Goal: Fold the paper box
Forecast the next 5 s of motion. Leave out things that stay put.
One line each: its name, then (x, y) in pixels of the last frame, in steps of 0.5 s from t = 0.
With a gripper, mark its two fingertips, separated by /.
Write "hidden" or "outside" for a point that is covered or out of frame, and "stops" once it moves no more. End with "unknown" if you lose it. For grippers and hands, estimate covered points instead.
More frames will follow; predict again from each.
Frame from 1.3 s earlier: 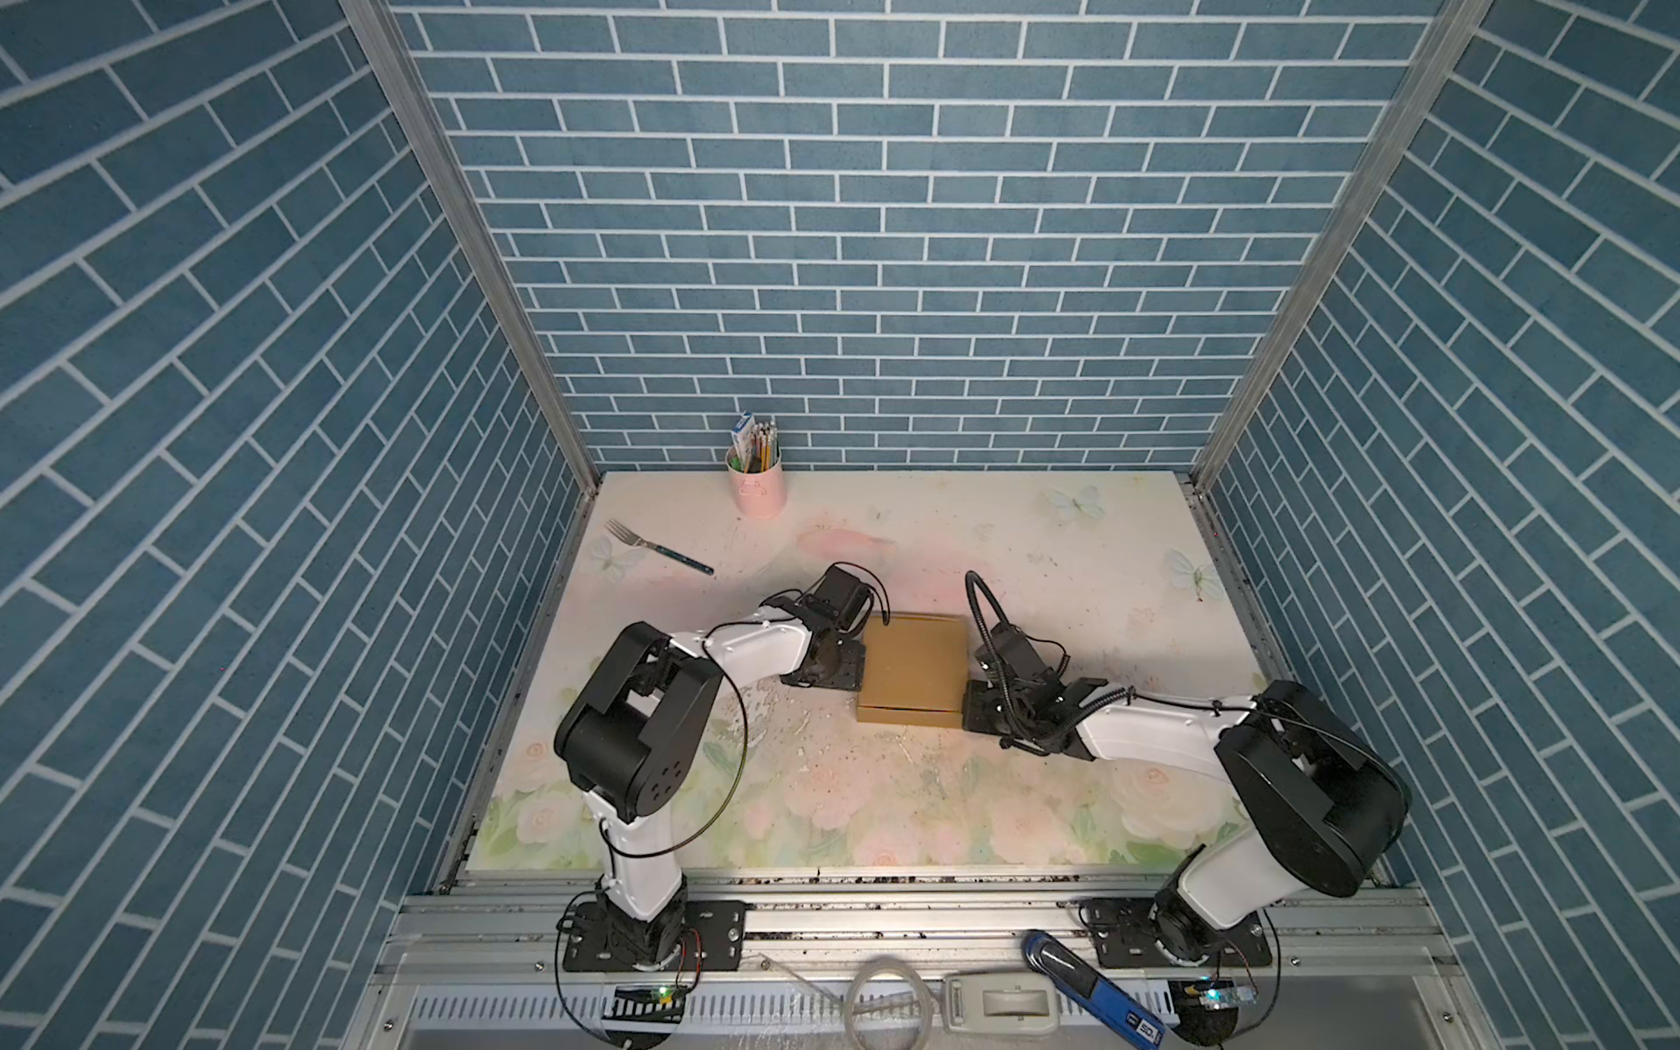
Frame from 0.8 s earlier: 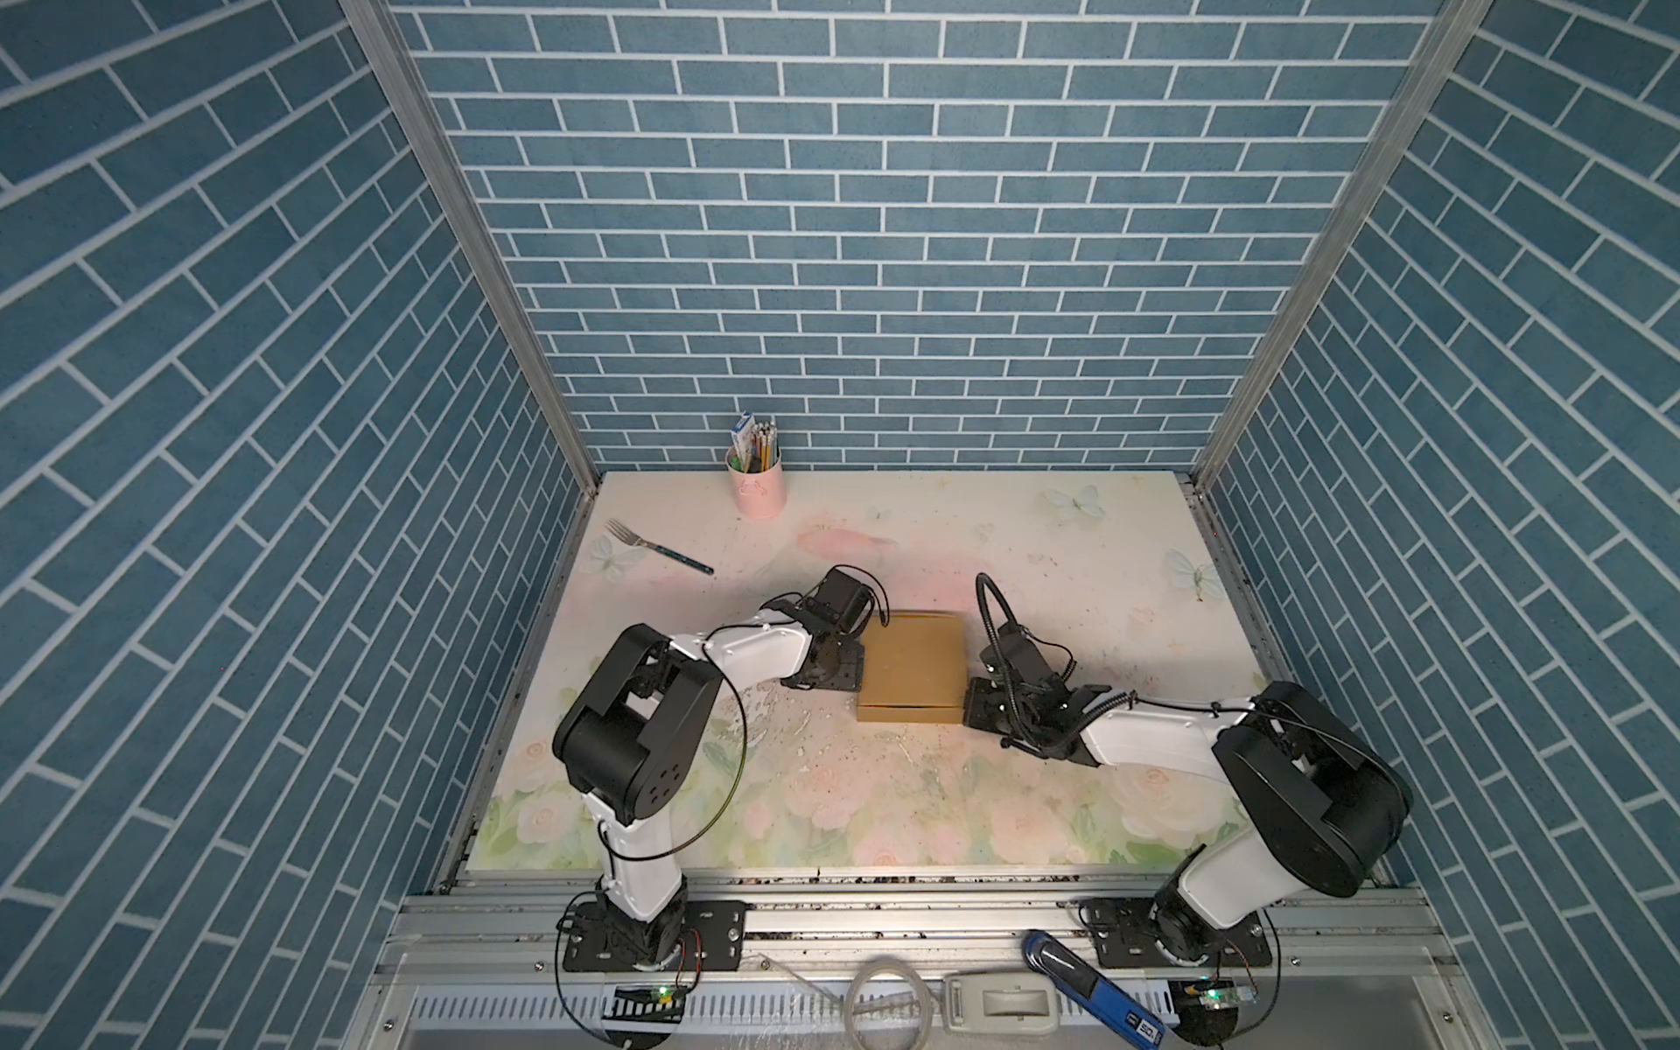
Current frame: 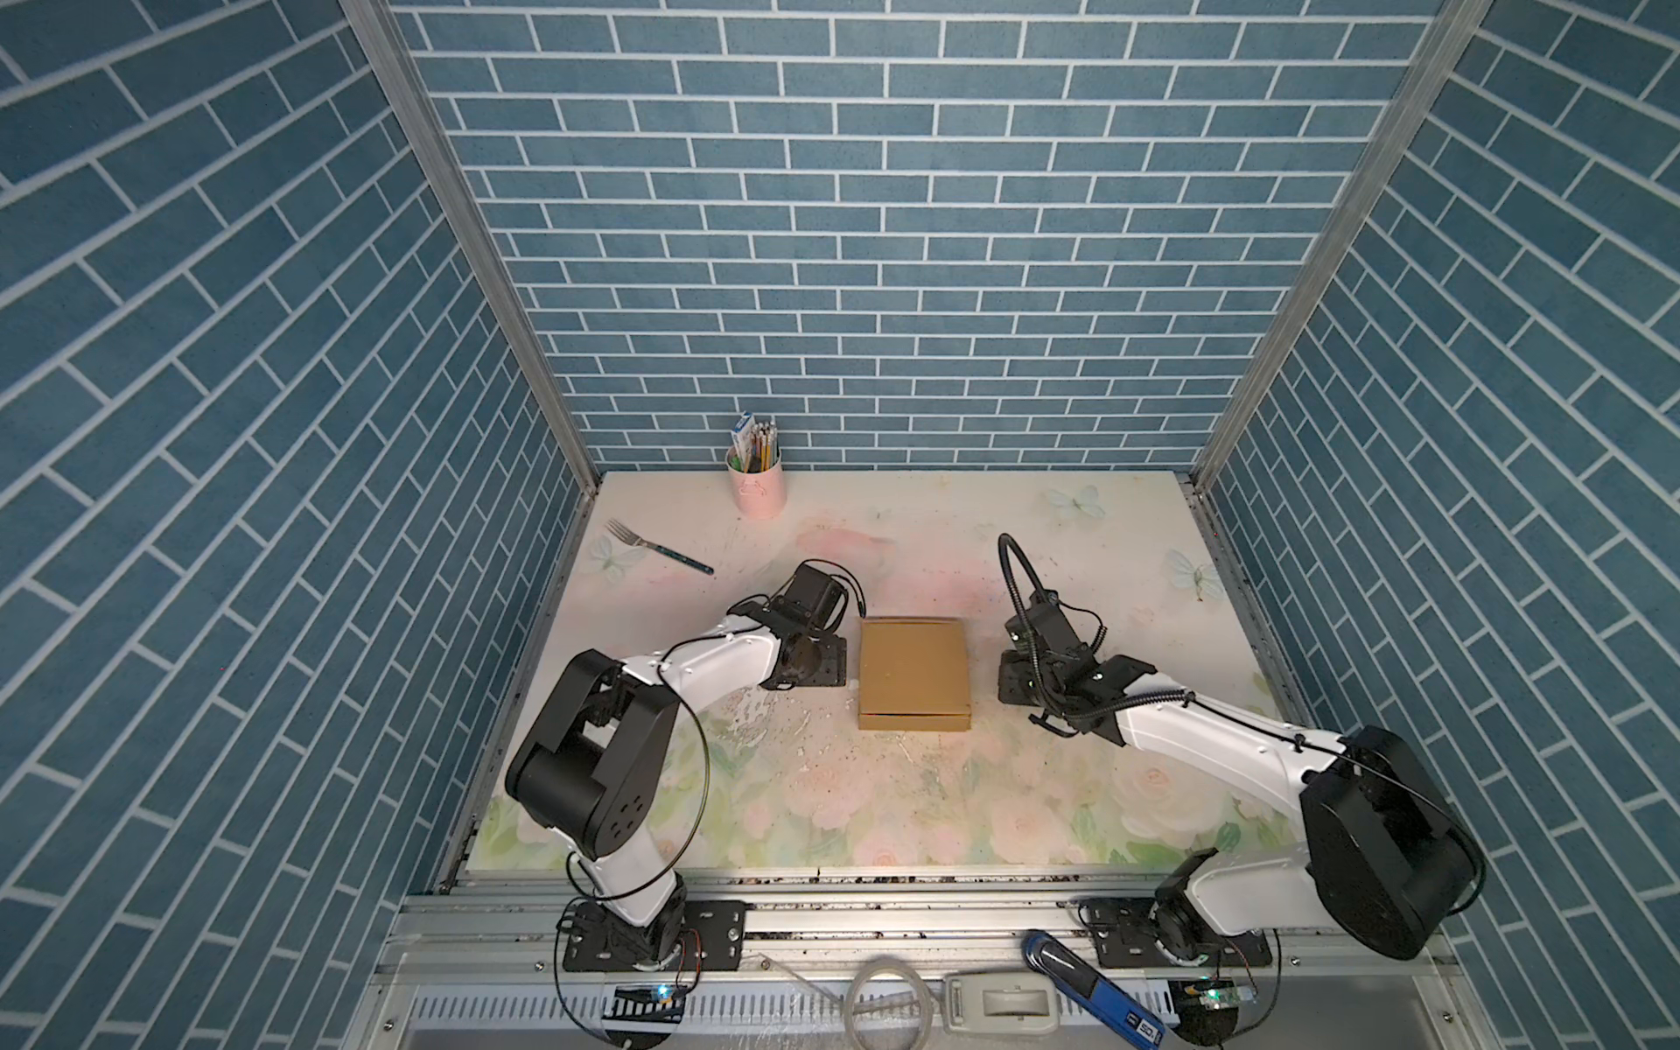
robot's left gripper: (792, 669)/(837, 669) (811, 654)/(853, 653) (816, 644)/(858, 638) (818, 639)/(858, 631) (817, 673)/(858, 666) (819, 667)/(861, 659) (813, 673)/(855, 665) (736, 625)/(806, 619) (661, 612)/(740, 612) (603, 637)/(671, 611) (596, 638)/(659, 612)
robot's right gripper: (1005, 669)/(1029, 671) (973, 662)/(996, 663) (958, 644)/(979, 650) (964, 641)/(985, 650) (977, 681)/(1000, 689) (963, 669)/(984, 677) (965, 669)/(987, 680) (1007, 625)/(1047, 631) (1082, 610)/(1137, 607) (1127, 607)/(1180, 617) (1140, 617)/(1191, 631)

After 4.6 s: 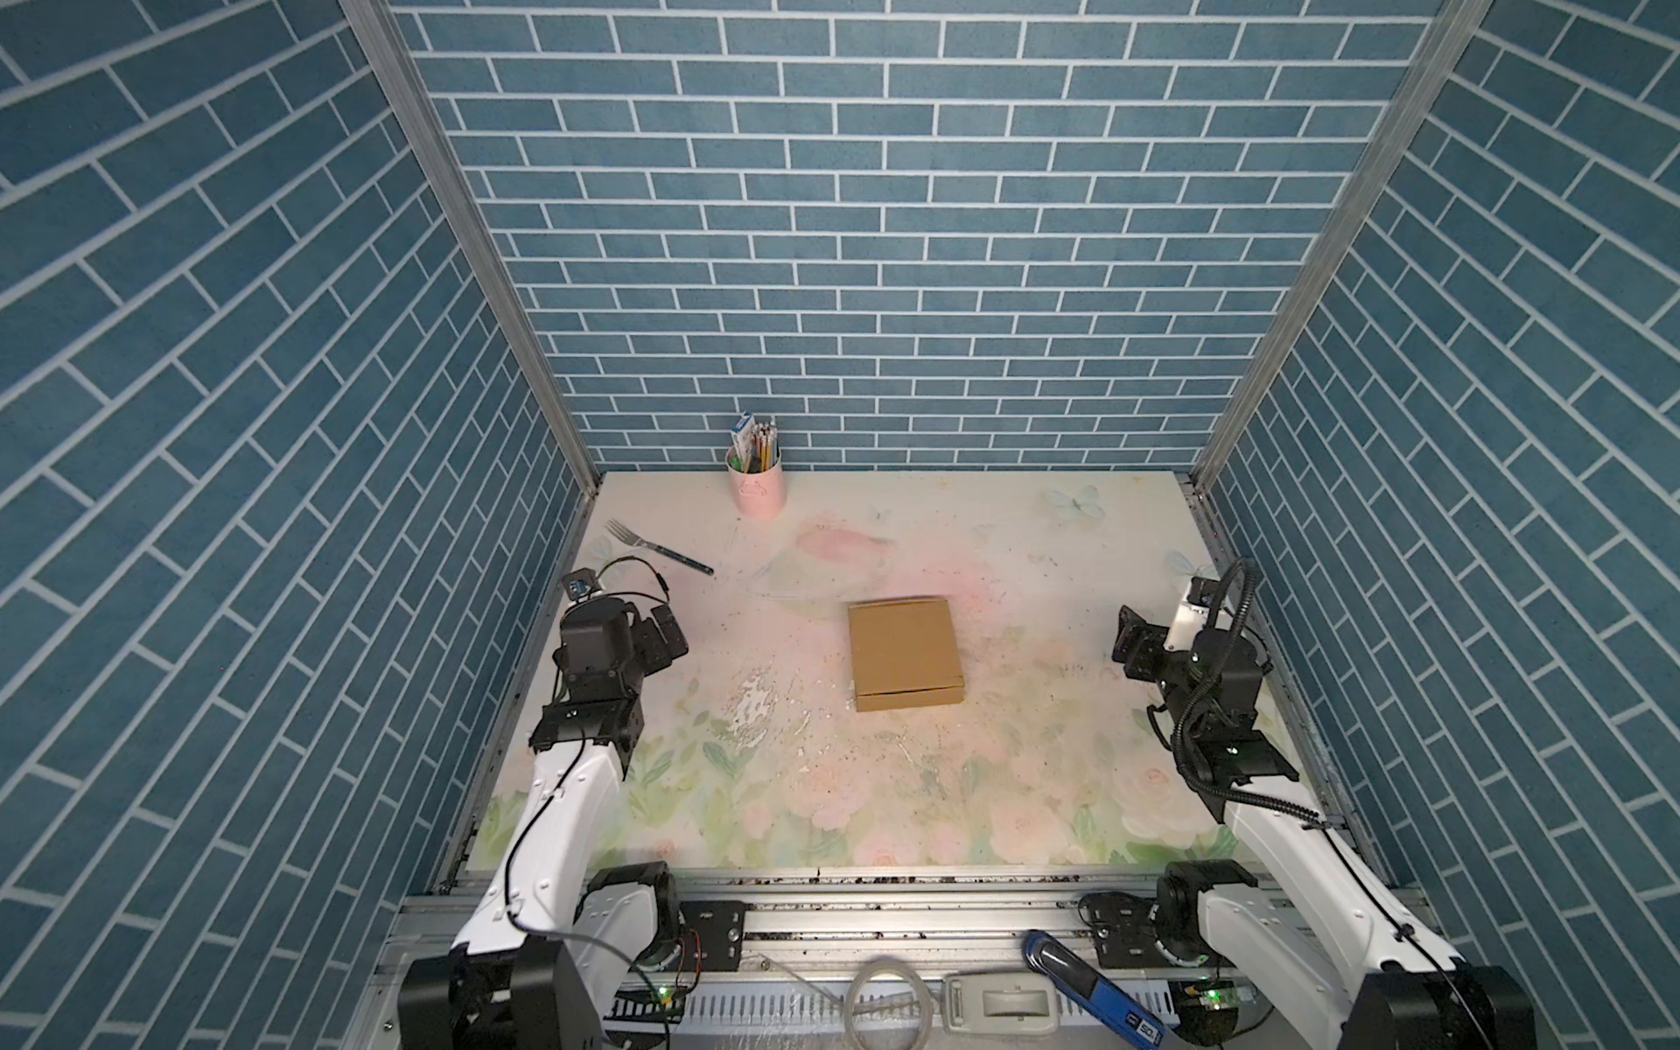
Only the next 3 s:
robot's left gripper: (597, 641)/(664, 613) (598, 635)/(662, 612) (621, 628)/(682, 613) (665, 622)/(728, 623) stops
robot's right gripper: (1126, 610)/(1178, 620) (1144, 615)/(1195, 629) (1144, 623)/(1193, 637) (1156, 625)/(1205, 640) (1163, 623)/(1212, 639) (1151, 639)/(1200, 654) (1128, 604)/(1191, 615)

